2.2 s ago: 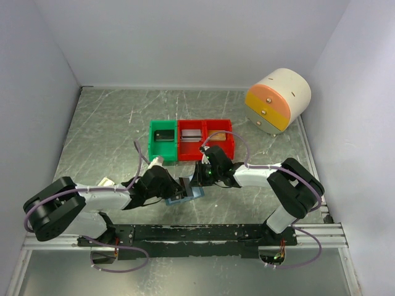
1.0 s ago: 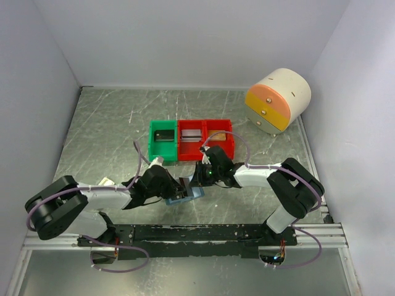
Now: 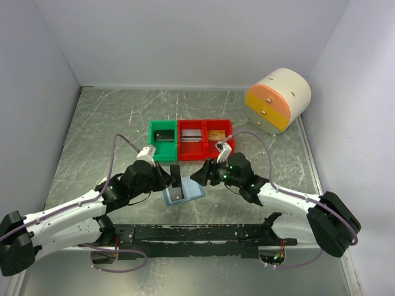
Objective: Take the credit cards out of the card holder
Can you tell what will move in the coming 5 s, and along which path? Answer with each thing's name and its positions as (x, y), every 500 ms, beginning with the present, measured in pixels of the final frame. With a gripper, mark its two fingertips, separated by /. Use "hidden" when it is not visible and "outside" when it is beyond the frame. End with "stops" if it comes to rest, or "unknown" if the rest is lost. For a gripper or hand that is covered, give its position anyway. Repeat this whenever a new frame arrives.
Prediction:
first black credit card: (175, 176) (173, 170) (174, 169) (178, 172) (179, 173) (182, 170) (187, 164) (182, 158) (170, 144) hidden hidden
robot's left gripper: (174, 178)/(174, 178) (173, 167)/(173, 167) (171, 172)/(171, 172) (175, 175)/(175, 175) (175, 177)/(175, 177) (168, 171)/(175, 176) (134, 156)/(153, 156) (104, 155)/(125, 148) (96, 153)/(118, 145) (87, 156)/(108, 145) (84, 156)/(105, 144)
robot's right gripper: (191, 176)/(199, 174) (200, 169)/(211, 166) (192, 172)/(197, 169) (183, 174)/(185, 172) (180, 175)/(180, 174) (182, 172)/(182, 172) (189, 168)/(189, 167) (189, 156)/(189, 156) (167, 141)/(168, 141) (166, 136)/(166, 135) (166, 133)/(166, 132)

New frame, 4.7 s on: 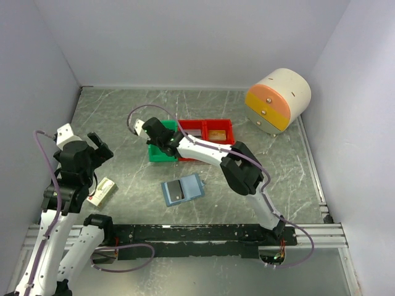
robot's left gripper: (84, 156)/(105, 144) (84, 156)/(104, 144) (82, 156)/(103, 144) (83, 156)/(103, 144) (85, 156)/(105, 144) (93, 156)/(114, 145) (120, 158)/(138, 153) (155, 184)/(167, 181) (163, 188)/(171, 187) (166, 190)/(169, 190) (166, 190)/(169, 189)
robot's right gripper: (166, 135)/(166, 135) (165, 133)/(165, 132) (166, 131)/(166, 130) (166, 134)/(166, 129) (163, 137)/(166, 126) (182, 138)/(194, 134) (180, 174)/(188, 174) (179, 184)/(184, 184) (180, 186)/(183, 187) (179, 188)/(181, 188) (180, 188)/(180, 188)

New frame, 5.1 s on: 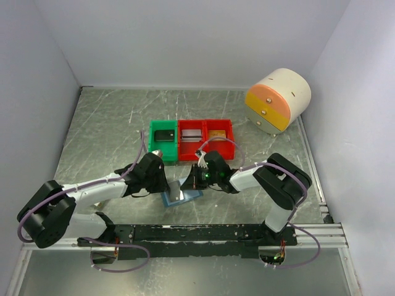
second black credit card: (176, 191) (177, 191) (177, 191) (178, 190) (179, 189) (180, 188) (181, 187) (182, 187) (182, 187) (184, 185) (189, 177)
robot's left gripper: (166, 189)/(169, 189) (165, 190)/(168, 189) (164, 190)/(167, 190) (169, 186)/(174, 185) (174, 192)/(175, 192) (173, 192)/(173, 192) (174, 192)/(174, 192) (176, 192)/(176, 192) (176, 192)/(176, 192) (175, 192)/(175, 192) (168, 188)/(174, 188)
robot's right gripper: (181, 188)/(181, 188) (180, 188)/(183, 189) (182, 189)/(183, 189) (184, 187)/(184, 187) (184, 186)/(185, 186) (181, 186)/(182, 186) (185, 186)/(185, 186) (182, 187)/(184, 188) (182, 187)/(182, 187) (185, 185)/(185, 185) (191, 177)/(191, 177)

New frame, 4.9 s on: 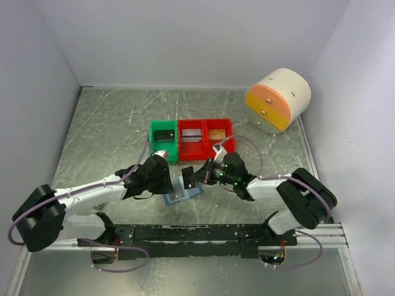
second black credit card: (188, 178) (193, 172) (191, 176) (187, 174) (180, 165) hidden hidden hidden hidden hidden hidden
robot's left gripper: (169, 189)/(173, 189) (152, 171)/(172, 170) (114, 153)/(135, 148) (102, 155)/(124, 148) (95, 154)/(117, 145) (91, 153)/(113, 144) (87, 153)/(109, 143) (87, 153)/(108, 143) (83, 155)/(104, 143) (76, 155)/(97, 142) (77, 155)/(99, 142)
robot's right gripper: (190, 177)/(190, 177) (194, 172)/(195, 172) (193, 180)/(193, 179) (192, 177)/(193, 177) (174, 156)/(174, 156) (163, 141)/(163, 141) (162, 139)/(162, 138) (164, 135)/(164, 134) (165, 132)/(165, 132) (166, 132)/(167, 132) (167, 137)/(168, 129)

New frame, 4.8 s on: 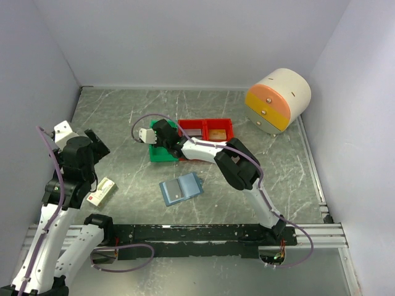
robot's left gripper: (77, 155)/(98, 142) (79, 155)/(100, 142) (80, 155)/(101, 142) (82, 155)/(103, 143) (83, 155)/(104, 143) (82, 155)/(104, 144) (83, 155)/(104, 144) (83, 155)/(104, 144) (97, 155)/(117, 146) (143, 180)/(157, 177) (161, 192)/(171, 190)
robot's right gripper: (168, 135)/(168, 129) (167, 139)/(168, 129) (170, 132)/(180, 120) (185, 163)/(199, 161) (174, 182)/(187, 176) (168, 186)/(181, 180) (168, 188)/(180, 182) (167, 189)/(176, 184) (171, 184)/(173, 183) (175, 182)/(176, 182) (177, 182)/(177, 182)

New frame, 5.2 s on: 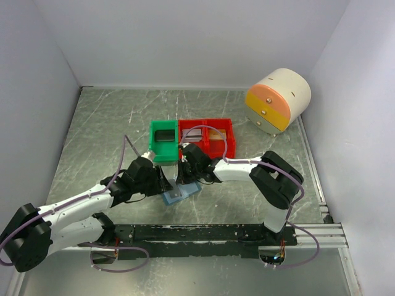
robot's left gripper: (164, 190)/(173, 188) (166, 189)/(171, 188) (164, 191)/(170, 189) (164, 185)/(171, 182) (165, 188)/(172, 186) (169, 188)/(175, 186) (169, 189)/(174, 187) (171, 190)/(178, 187) (180, 184)/(192, 181) (175, 185)/(189, 183) (177, 189)/(189, 186)
robot's right gripper: (177, 182)/(178, 182) (177, 182)/(178, 182) (177, 182)/(177, 182) (176, 182)/(177, 182) (176, 182)/(177, 182) (176, 182)/(177, 182) (175, 181)/(179, 180) (191, 173)/(196, 172) (198, 171)/(204, 171) (192, 174)/(197, 174) (188, 180)/(191, 180)

